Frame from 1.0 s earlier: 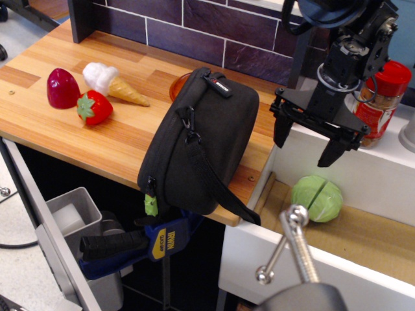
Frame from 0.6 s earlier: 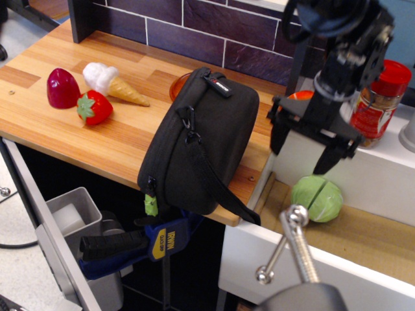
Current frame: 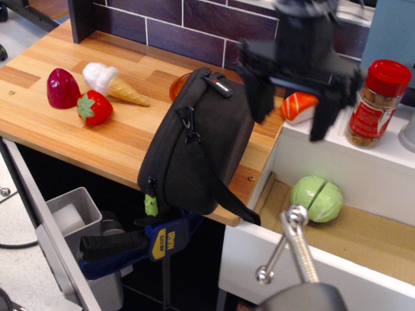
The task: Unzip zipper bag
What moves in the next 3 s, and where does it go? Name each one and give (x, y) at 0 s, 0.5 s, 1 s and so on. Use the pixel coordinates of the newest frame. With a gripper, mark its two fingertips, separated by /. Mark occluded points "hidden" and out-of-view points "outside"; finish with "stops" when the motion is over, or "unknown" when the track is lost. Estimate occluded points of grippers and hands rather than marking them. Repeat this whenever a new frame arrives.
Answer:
black two-finger gripper: (259, 122)/(315, 141) (142, 168)/(190, 202) (95, 187)/(138, 224) (108, 194)/(151, 227) (120, 201)/(164, 230) (133, 206)/(163, 224) (145, 209)/(154, 213)

